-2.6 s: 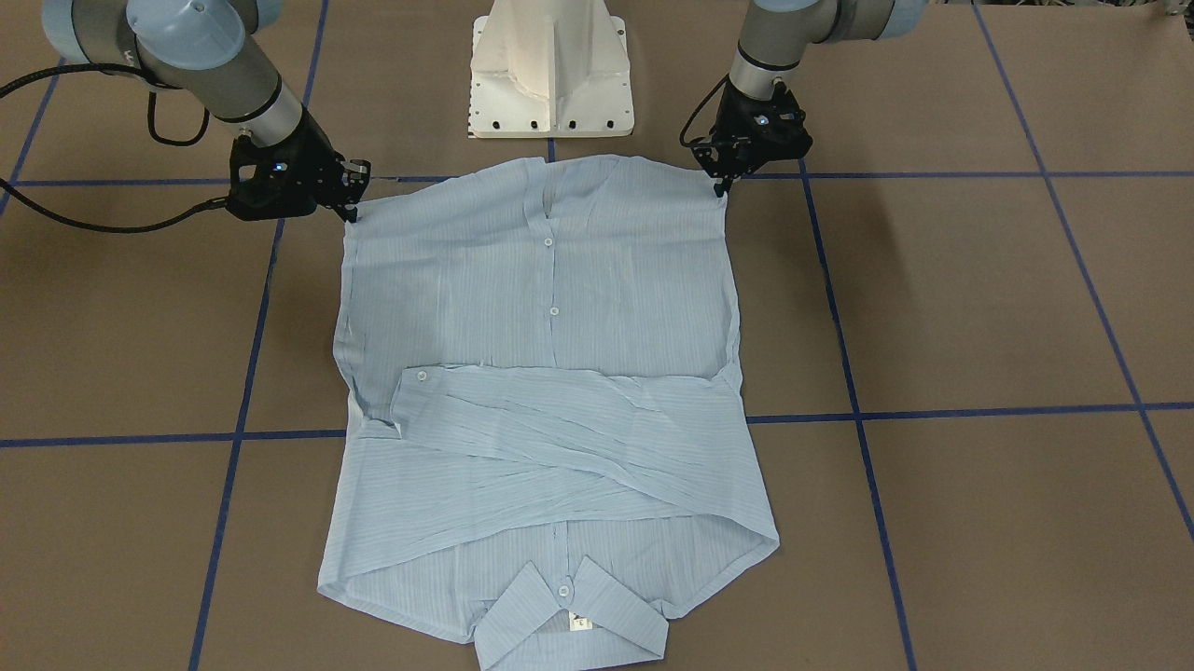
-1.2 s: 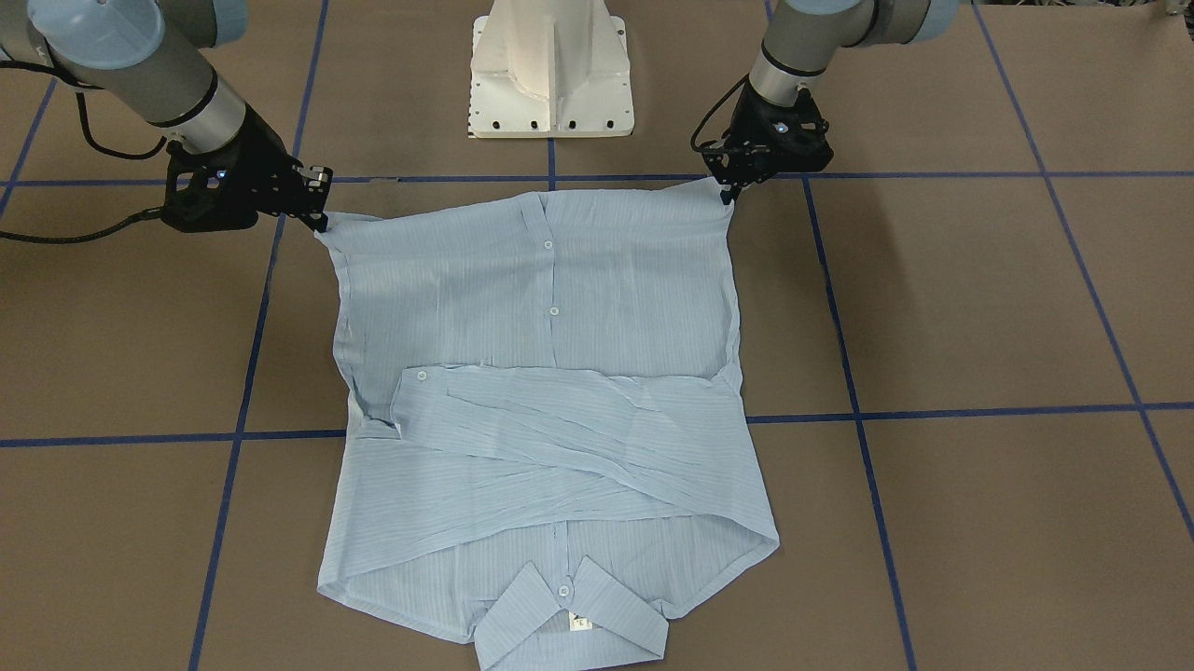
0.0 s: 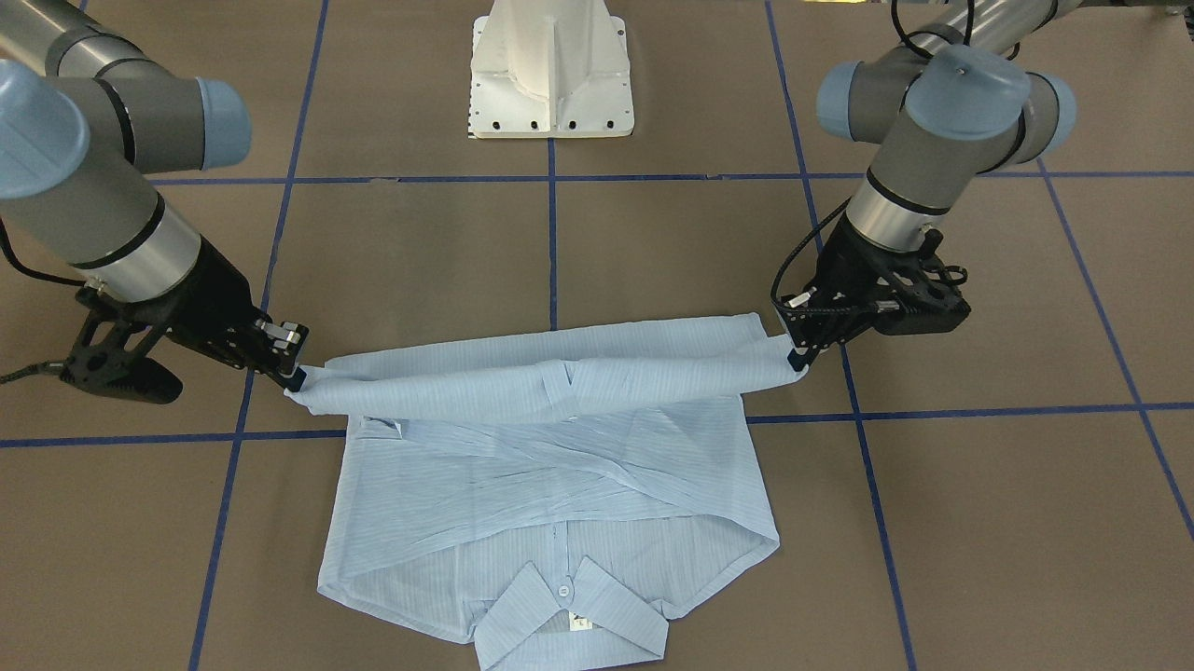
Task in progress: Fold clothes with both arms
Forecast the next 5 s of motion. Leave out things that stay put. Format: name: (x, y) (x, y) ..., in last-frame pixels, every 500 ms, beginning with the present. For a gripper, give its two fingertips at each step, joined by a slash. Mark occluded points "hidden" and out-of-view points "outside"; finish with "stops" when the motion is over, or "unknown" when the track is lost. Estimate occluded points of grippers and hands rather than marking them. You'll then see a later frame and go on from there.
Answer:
robot's left gripper: (794, 366)/(794, 366) (791, 429)/(791, 429) (789, 457)/(789, 457) (792, 480)/(792, 480) (800, 490)/(800, 490) (794, 491)/(794, 491) (809, 490)/(781, 493) (841, 486)/(779, 493) (834, 477)/(772, 482) stops
robot's right gripper: (298, 382)/(298, 382) (304, 455)/(304, 455) (307, 508)/(307, 508) (300, 524)/(300, 524) (294, 530)/(294, 530) (305, 531)/(305, 531) (311, 541)/(299, 538) (343, 520)/(275, 511) (361, 431)/(294, 427) (364, 406)/(303, 402) (362, 403)/(317, 401)

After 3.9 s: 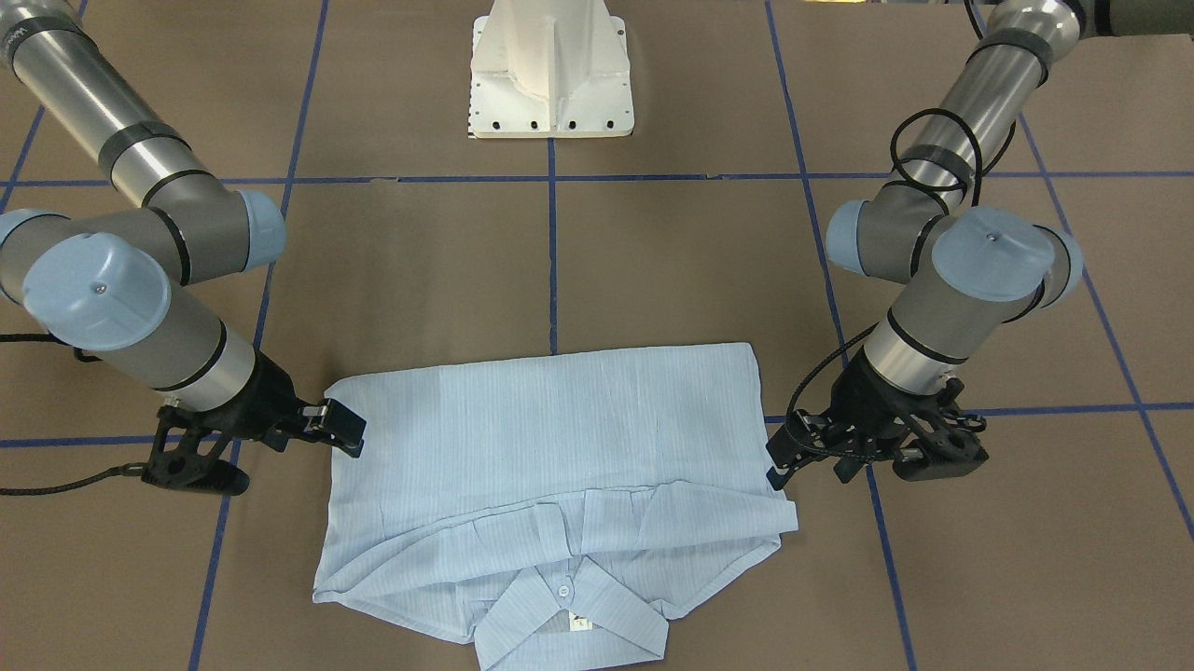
light blue button-up shirt: (549, 486) (549, 486) (549, 486) (544, 485) (536, 481) (528, 478) (474, 396) (407, 290) (393, 267) stops
robot's left gripper: (836, 478)/(774, 484) (832, 474)/(770, 479) (833, 474)/(771, 478) (836, 474)/(774, 478) (836, 474)/(774, 479) (836, 474)/(774, 479) (837, 474)/(775, 479) (841, 473)/(780, 479) (839, 470)/(778, 475) (765, 411)/(707, 412) (656, 303)/(600, 311)
robot's right gripper: (357, 451)/(288, 446) (364, 408)/(300, 404) (364, 403)/(311, 400) (345, 403)/(338, 403) (337, 402)/(337, 402) (299, 339)/(298, 339) (285, 223)/(285, 223) (314, 85)/(313, 85) (354, 43)/(333, 53) (376, 95)/(321, 119) (343, 136)/(283, 162)

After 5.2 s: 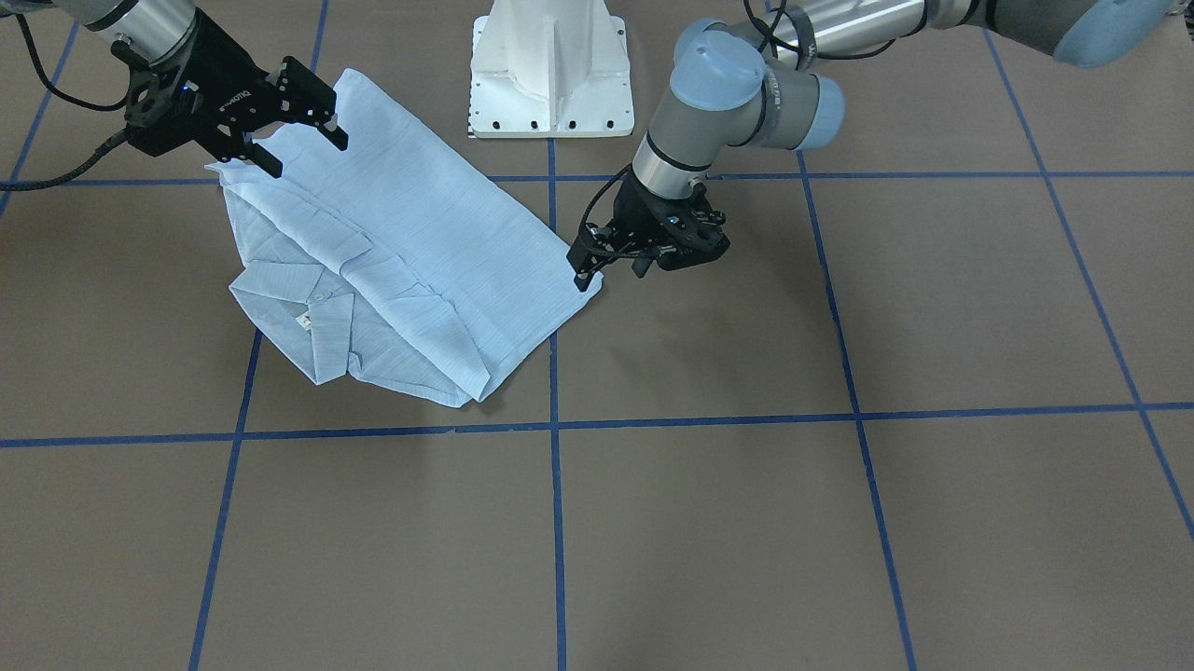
light blue button-up shirt: (392, 263) (392, 263) (392, 263) (392, 263) (392, 263) (393, 264) (435, 303) (473, 340) (483, 360) (493, 380) (500, 394)
robot's left gripper: (634, 277)/(580, 288) (618, 256)/(571, 271) (601, 259)/(555, 273) (599, 264)/(556, 277) (593, 270)/(564, 279) (579, 277)/(579, 277) (614, 329)/(614, 329) (621, 466)/(620, 466) (601, 534)/(601, 534) (606, 549)/(605, 550) (615, 556)/(614, 556)
robot's right gripper: (345, 147)/(285, 173) (346, 158)/(286, 182) (346, 160)/(286, 185) (346, 160)/(285, 185) (346, 160)/(286, 185) (346, 161)/(285, 185) (348, 165)/(287, 189) (354, 170)/(292, 195) (355, 172)/(294, 196) (361, 178)/(300, 202) (361, 180)/(299, 204)

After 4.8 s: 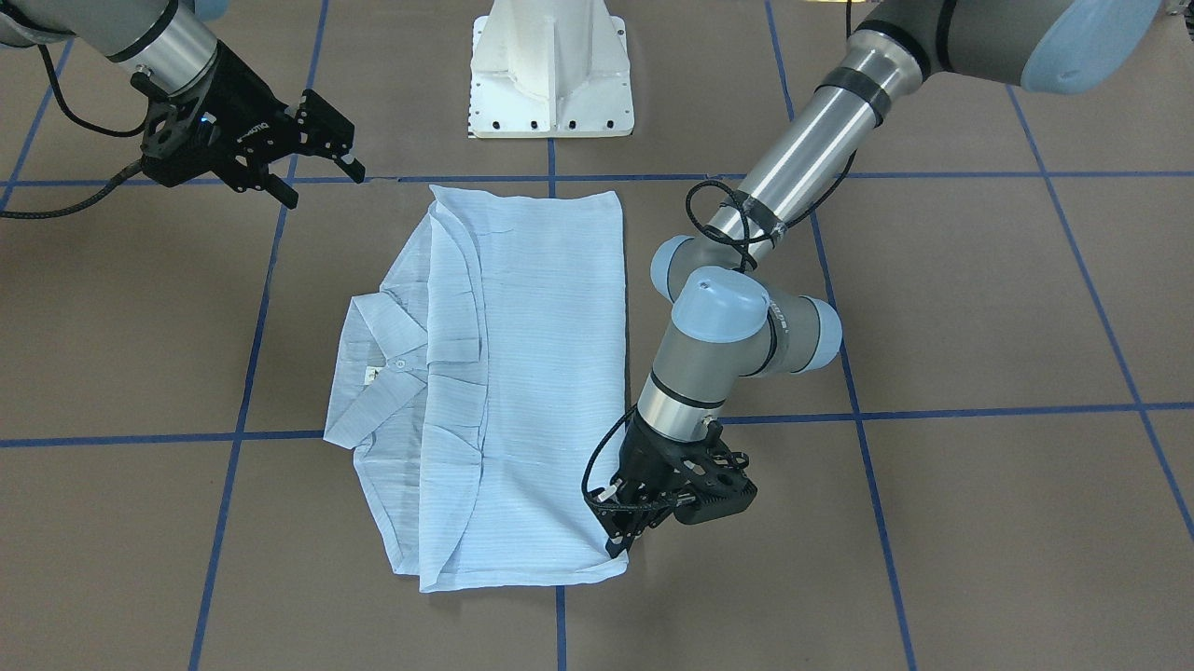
robot's left gripper: (614, 555)/(613, 555) (627, 554)/(607, 559) (684, 541)/(622, 555) (777, 477)/(714, 483) (816, 463)/(752, 464) stops
robot's right gripper: (361, 180)/(300, 204) (360, 184)/(298, 207) (368, 195)/(305, 217) (451, 220)/(384, 237) (492, 237)/(429, 252) (479, 238)/(422, 253) (473, 244)/(415, 259) (445, 258)/(386, 274) (363, 258)/(300, 273) (355, 258)/(288, 274) (432, 291)/(364, 312)

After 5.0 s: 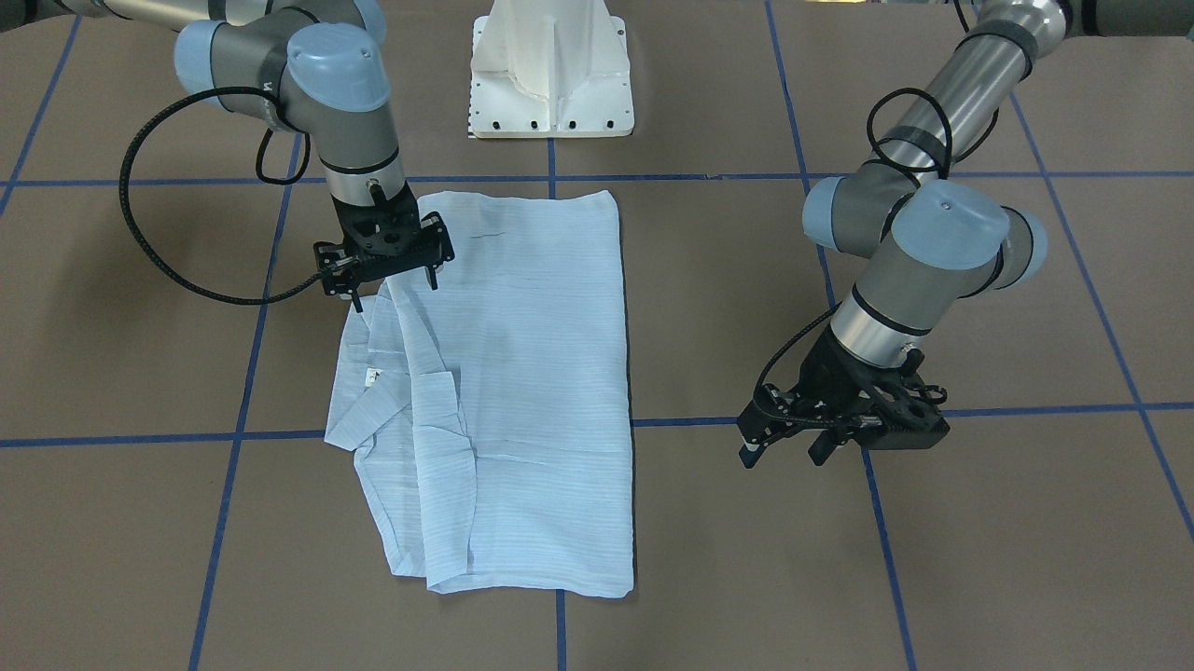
robot's left gripper: (810, 462)/(746, 463) (812, 462)/(748, 464) (808, 462)/(744, 463) (810, 462)/(746, 463) (807, 462)/(743, 463) (805, 462)/(741, 462) (805, 462)/(741, 462) (798, 463)/(734, 463) (786, 464)/(720, 463) (776, 456)/(709, 452) (788, 413)/(724, 407)
robot's right gripper: (429, 288)/(362, 309) (452, 339)/(385, 360) (456, 384)/(389, 407) (462, 399)/(397, 422) (462, 400)/(397, 422) (460, 397)/(395, 420) (455, 398)/(390, 420) (415, 410)/(349, 436) (341, 436)/(268, 467) (357, 444)/(281, 480) (382, 402)/(307, 433)

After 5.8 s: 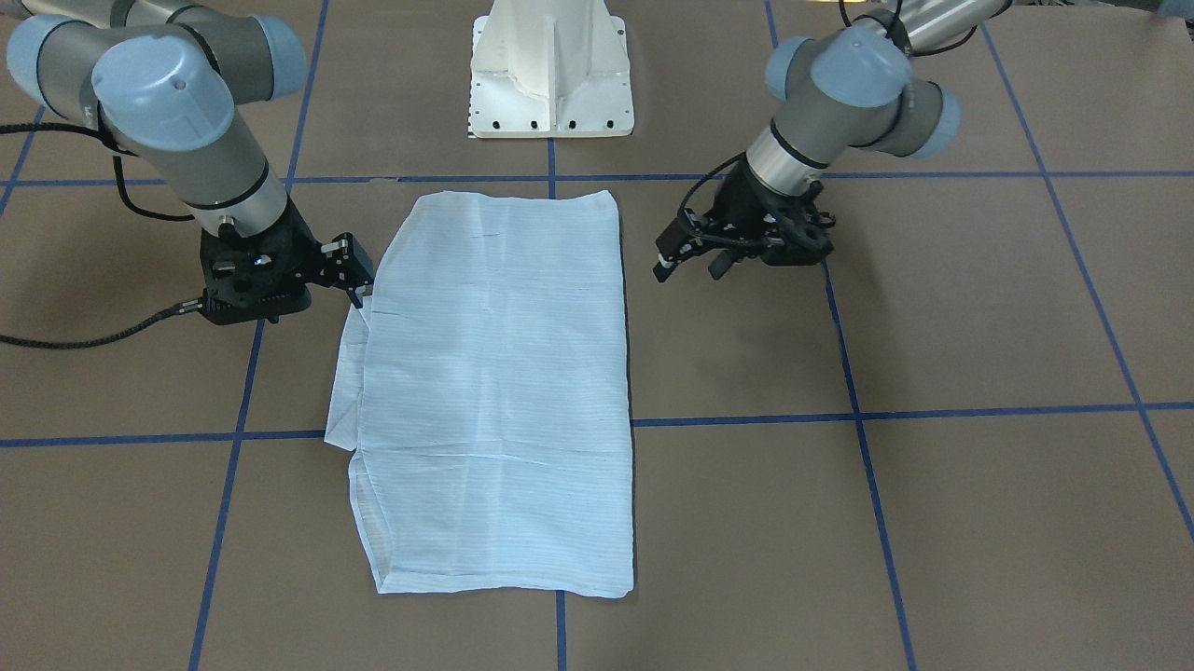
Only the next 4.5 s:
robot's left gripper: (679, 258)/(629, 261) (628, 221)/(579, 230) (622, 212)/(577, 220) (620, 211)/(579, 218) (615, 213)/(584, 219) (612, 214)/(586, 219) (600, 218)/(599, 218) (598, 216)/(598, 216) (593, 208)/(593, 208) (591, 205)/(591, 205)
robot's right gripper: (358, 279)/(283, 289) (351, 239)/(279, 248) (352, 234)/(280, 243) (354, 233)/(282, 242) (354, 233)/(283, 241) (354, 232)/(283, 241) (355, 228)/(284, 238) (392, 215)/(324, 216) (464, 195)/(405, 184) (475, 200)/(420, 183)

